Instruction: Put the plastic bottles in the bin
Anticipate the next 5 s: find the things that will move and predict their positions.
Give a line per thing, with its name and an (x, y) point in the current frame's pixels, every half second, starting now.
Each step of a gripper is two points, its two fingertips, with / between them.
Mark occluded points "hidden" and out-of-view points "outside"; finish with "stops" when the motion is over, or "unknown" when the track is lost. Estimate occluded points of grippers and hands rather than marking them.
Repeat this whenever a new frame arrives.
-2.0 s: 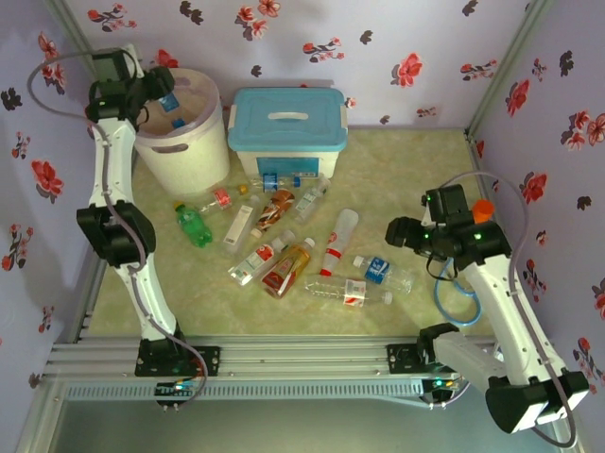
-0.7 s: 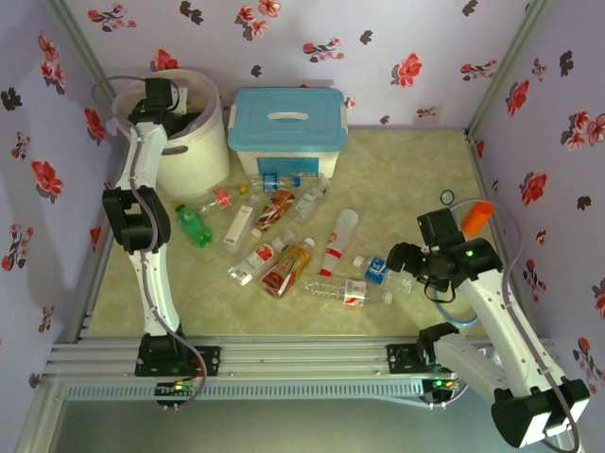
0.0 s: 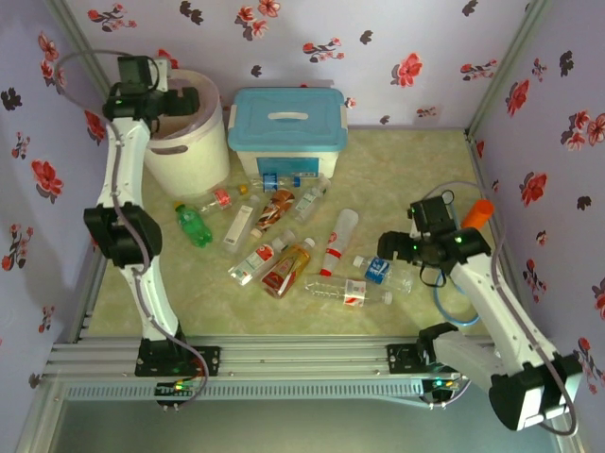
clear bottle with blue label and white cap: (385, 273) (385, 273) (385, 273) (386, 271) (392, 261) (395, 245) (396, 236) (396, 235) (381, 227) (344, 207) (313, 190)
robot's left gripper: (156, 101)/(190, 99) (136, 134)/(173, 126) (164, 154)/(197, 146) (166, 155)/(198, 147) (166, 155)/(199, 148) (166, 156)/(198, 147) (168, 159)/(199, 150) (168, 159)/(200, 151) (170, 160)/(201, 152) (242, 160)/(262, 160) (301, 177)/(314, 180)
robot's right gripper: (385, 249)/(417, 254) (376, 257)/(403, 241) (383, 282)/(405, 262) (378, 283)/(399, 264) (384, 272)/(403, 259) (380, 246)/(399, 239) (379, 238)/(410, 235) (381, 254)/(409, 252) (386, 249)/(406, 248) (334, 220)/(347, 213) (303, 222)/(311, 212)

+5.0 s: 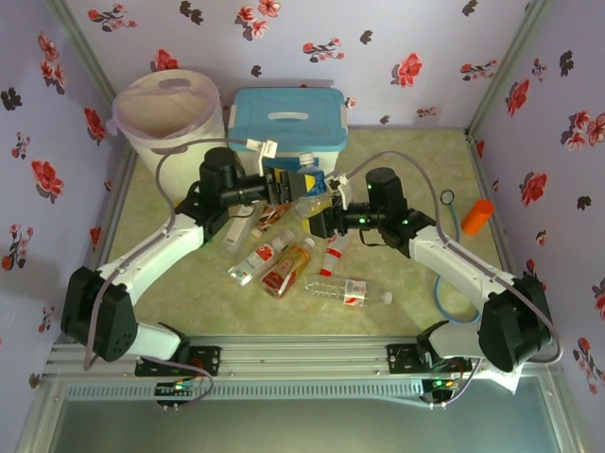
clear bottle with blue label and white cap: (313, 190) (309, 185) (291, 155) (239, 116) (173, 92) (164, 109) hidden hidden hidden hidden hidden
robot's left gripper: (300, 177)/(314, 180) (310, 177)/(318, 178) (306, 163)/(315, 162) (233, 103)/(246, 101) (146, 83)/(163, 76) (155, 113)/(173, 109) (174, 138)/(191, 135) (178, 145)/(196, 142) (175, 141)/(203, 137) (141, 90)/(178, 89) (124, 116)/(165, 112)
robot's right gripper: (303, 222)/(311, 212) (298, 216)/(305, 208) (306, 211)/(324, 199) (362, 202)/(394, 206) (385, 225)/(417, 232) (389, 234)/(422, 241) (385, 242)/(416, 249) (384, 243)/(415, 250) (383, 244)/(413, 252) (368, 251)/(393, 251) (356, 271)/(372, 244)

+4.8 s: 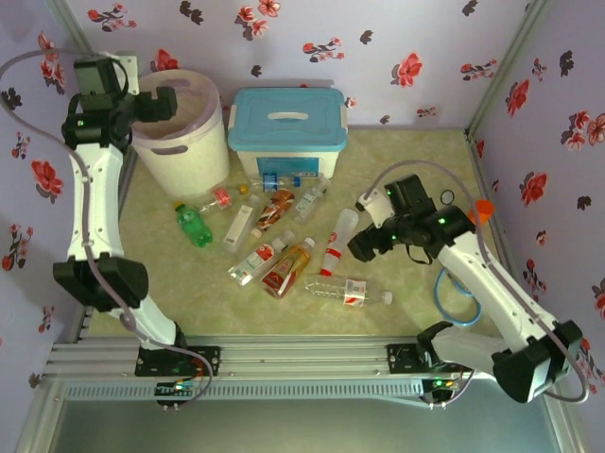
ribbed clear bottle with red-white label: (347, 291) (347, 291) (347, 291) (345, 283) (340, 250) (338, 201) (334, 185) (323, 175) (310, 163) (297, 151) (173, 75)
robot's left gripper: (126, 97)/(166, 95) (152, 138)/(190, 133) (169, 143)/(204, 140) (169, 143)/(204, 139) (184, 143)/(217, 139) (295, 167)/(314, 165) (329, 180)/(343, 179) (334, 181)/(348, 179) (335, 179)/(345, 178) (297, 142)/(307, 139) (166, 68)/(180, 62)
robot's right gripper: (353, 245)/(377, 225) (362, 305)/(371, 274) (356, 310)/(364, 283) (355, 307)/(361, 290) (352, 263)/(362, 250) (335, 212)/(349, 207) (323, 204)/(335, 201) (320, 206)/(332, 203) (317, 208)/(336, 203) (338, 211)/(364, 204) (339, 219)/(365, 213)

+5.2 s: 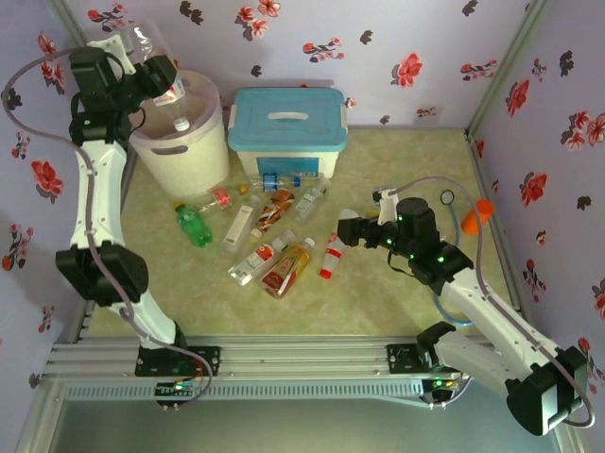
ribbed clear bottle with red-white label: (159, 75) (164, 89) (171, 109) (177, 119) stops
frosted bottle with red cap: (338, 243) (338, 243) (338, 243) (338, 243) (338, 243) (338, 243) (338, 243) (338, 243) (335, 236) (328, 221) (320, 205)
robot's left gripper: (155, 69)/(169, 62) (159, 91)/(174, 85) (167, 117)/(183, 114) (172, 130)/(192, 126) (169, 127)/(198, 121) (136, 99)/(173, 94) (156, 124)/(195, 120) (214, 184)/(244, 179) (233, 176)/(262, 169) (243, 175)/(268, 166) (283, 177)/(300, 168)
robot's right gripper: (340, 221)/(366, 216) (343, 223)/(370, 218) (346, 221)/(374, 216) (346, 220)/(374, 217) (349, 220)/(379, 219) (348, 227)/(376, 236) (331, 239)/(356, 248) (323, 246)/(347, 254) (327, 250)/(347, 257) (345, 243)/(351, 244) (319, 221)/(326, 219)

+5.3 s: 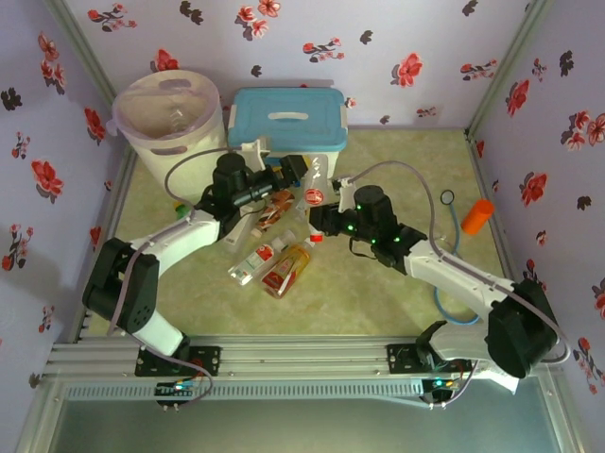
frosted bottle with red cap: (316, 195) (308, 198) (263, 169) (209, 132) (155, 96) (162, 105) (163, 120) (159, 130) stops
robot's left gripper: (296, 170)/(311, 161) (312, 178)/(323, 173) (317, 166)/(324, 163) (216, 80)/(226, 75) (121, 57)/(136, 49) (148, 94)/(167, 90) (143, 97)/(174, 92) (128, 83)/(164, 78) (187, 125)/(226, 132) (270, 245)/(296, 262) (274, 263)/(300, 278)
robot's right gripper: (308, 211)/(315, 209) (301, 212)/(308, 210) (299, 212)/(320, 206) (326, 216)/(351, 210) (332, 220)/(359, 216) (336, 224)/(363, 221) (337, 225)/(364, 221) (339, 225)/(366, 224) (369, 213)/(395, 224) (375, 214)/(400, 228) (374, 214)/(399, 229)

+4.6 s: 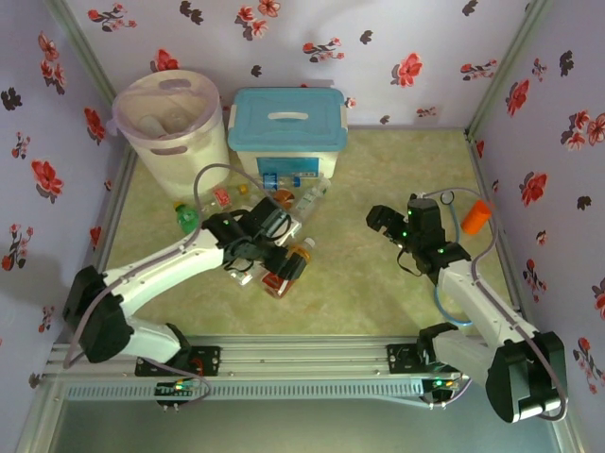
amber tea bottle with red label: (288, 268) (288, 268) (293, 267) (299, 265) (248, 198) (184, 114) (166, 93) (179, 114) stops
robot's left gripper: (271, 251)/(298, 267) (274, 265)/(300, 281) (281, 270)/(304, 284) (288, 268)/(307, 280) (265, 183)/(285, 191) (155, 89)/(174, 81) (163, 106)/(180, 98) (176, 126)/(194, 121) (169, 124)/(199, 118) (144, 89)/(180, 84) (193, 126)/(233, 137)
robot's right gripper: (375, 214)/(399, 229) (374, 214)/(399, 229) (373, 214)/(398, 228) (373, 215)/(398, 229) (375, 215)/(399, 230) (378, 219)/(401, 234) (381, 224)/(404, 239) (379, 227)/(403, 242) (379, 227)/(403, 242) (379, 227)/(403, 242) (375, 222)/(400, 236)

